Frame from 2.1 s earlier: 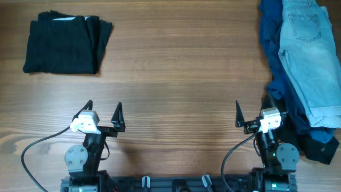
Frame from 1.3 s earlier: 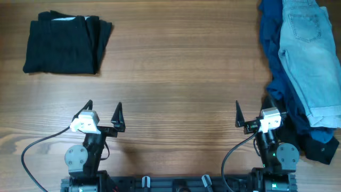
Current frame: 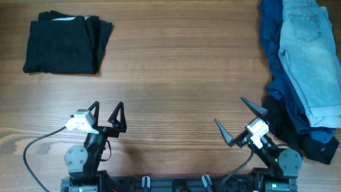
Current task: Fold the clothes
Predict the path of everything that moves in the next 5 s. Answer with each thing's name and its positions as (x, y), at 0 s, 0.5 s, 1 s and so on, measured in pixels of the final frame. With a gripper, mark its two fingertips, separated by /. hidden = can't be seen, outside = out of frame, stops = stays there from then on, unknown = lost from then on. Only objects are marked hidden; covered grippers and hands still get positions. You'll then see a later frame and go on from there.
light blue denim shorts: (312, 63) (312, 63) (312, 63) (312, 63) (312, 63) (312, 63) (312, 63) (312, 63) (313, 62) (291, 52) (250, 48)
robot's left gripper: (97, 102)/(121, 103) (102, 103)/(123, 104) (96, 78)/(121, 79) (110, 46)/(134, 42) (108, 49)/(134, 45) (117, 38)/(143, 36) (137, 43)/(162, 45) (140, 43)/(165, 45) (140, 43)/(165, 45) (144, 38)/(163, 40) (143, 41)/(162, 43)
robot's right gripper: (216, 120)/(240, 98) (216, 123)/(238, 100) (220, 93)/(239, 66) (219, 35)/(226, 18) (234, 30)/(257, 32) (264, 28)/(291, 35) (279, 44)/(300, 53) (280, 47)/(297, 56) (287, 54)/(288, 54) (299, 22)/(300, 22) (232, 14)/(233, 14)

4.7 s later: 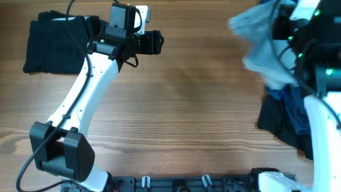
light blue denim shorts: (276, 45) (233, 50) (199, 53) (200, 52) (202, 51) (204, 51) (200, 60) (189, 85) (186, 90) (189, 86) (192, 82)
robot's left gripper: (144, 38)/(163, 40) (142, 44)/(160, 46) (140, 53)/(158, 54) (145, 61)/(161, 61) (149, 60)/(165, 60) (156, 58)/(169, 58) (139, 41)/(156, 42) (92, 36)/(111, 32) (123, 46)/(140, 43) (145, 64)/(162, 61) (159, 73)/(176, 70)
robot's right gripper: (276, 6)/(277, 6) (208, 18)/(211, 17) (198, 27)/(221, 27) (208, 47)/(228, 52) (206, 51)/(218, 53) (220, 37)/(220, 37) (206, 6)/(206, 6) (183, 48)/(183, 48) (177, 52)/(177, 51) (194, 38)/(194, 38) (196, 34)/(197, 34)

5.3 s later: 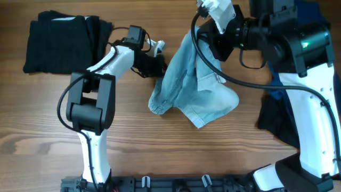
light blue denim shorts: (193, 82) (196, 77) (200, 74) (202, 74) (201, 75) (201, 76) (195, 72) (178, 62) (163, 54) (159, 59) (159, 59)
robot's left gripper: (169, 72)/(170, 72) (159, 57)/(159, 57) (135, 23)/(135, 23) (137, 31)/(138, 31) (152, 61)/(155, 61) (149, 76)/(157, 74) (158, 72)/(166, 70) (152, 50)/(152, 50) (132, 4)/(132, 4) (131, 10)/(131, 10) (134, 13)/(134, 13)
robot's right gripper: (195, 32)/(195, 32) (196, 28)/(196, 28) (210, 19)/(210, 19) outside (230, 5)/(244, 6) (222, 10)/(237, 11) (222, 11)/(237, 12) (222, 14)/(236, 15) (219, 18)/(233, 20) (177, 24)/(190, 25) (160, 32)/(171, 36)

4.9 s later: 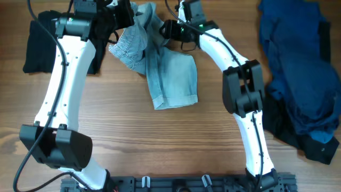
light blue denim shorts: (159, 59) (159, 59) (159, 60) (164, 49) (162, 29) (146, 41) (130, 82) (119, 78) (142, 79) (186, 94) (172, 89)
robot's left gripper: (134, 13)/(134, 13) (134, 16)/(134, 16) (134, 16)/(134, 16) (124, 8)/(124, 8) outside outside (97, 5)/(97, 5) (119, 0)/(119, 0) (161, 0)/(161, 0) (193, 43)/(193, 43) (135, 35)/(135, 35)
robot's right gripper: (160, 31)/(172, 33) (156, 29)/(162, 32) (159, 30)/(159, 30) (205, 7)/(205, 7) outside outside outside (263, 1)/(263, 1) (238, 6)/(238, 5) (255, 9)/(256, 9) (238, 30)/(242, 31)

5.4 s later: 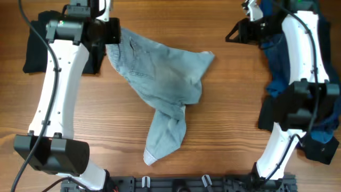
light blue denim shorts: (161, 85) (160, 86) (160, 86) (159, 87) (157, 87) (155, 64) (164, 45) (181, 45) (189, 47) (181, 48) (171, 50)
robot's left gripper: (114, 31)/(114, 31) (112, 31)/(112, 31) (112, 33)/(112, 33) (112, 33)/(112, 33) (113, 33)/(113, 33) (111, 22)/(111, 22) outside (155, 9)/(155, 9) (142, 6)/(142, 6) outside (124, 3)/(125, 3)
robot's right gripper: (226, 40)/(233, 40) (216, 41)/(223, 45) (194, 45)/(206, 53) (198, 51)/(205, 55) (191, 54)/(192, 54) (205, 39)/(205, 40) (274, 9)/(274, 9) (317, 28)/(318, 29) (316, 25)/(317, 25) (274, 13)/(274, 13) (240, 16)/(240, 16)

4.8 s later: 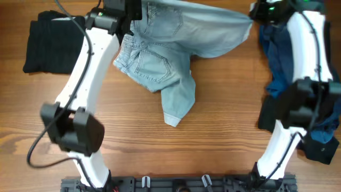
light blue denim shorts: (173, 48) (169, 52) (169, 52) (169, 52) (169, 52) (169, 52) (169, 52) (169, 52) (170, 52) (168, 53) (167, 53)
robot's left gripper: (126, 1)/(126, 1) (113, 1)/(130, 1) (90, 9)/(118, 5) (104, 42)/(131, 37) (107, 67)/(130, 58) (107, 75)/(127, 67) (108, 76)/(122, 70) (112, 76)/(119, 73) (115, 74)/(116, 74) (110, 73)/(111, 73) (110, 73)/(110, 72)
robot's right gripper: (248, 15)/(249, 15) (231, 11)/(243, 16) (232, 15)/(254, 25) (193, 60)/(216, 62) (179, 97)/(201, 96) (176, 107)/(193, 106) (176, 106)/(191, 105) (176, 106)/(191, 105) (187, 104)/(188, 104) (178, 103)/(189, 102) (190, 105)/(190, 105)

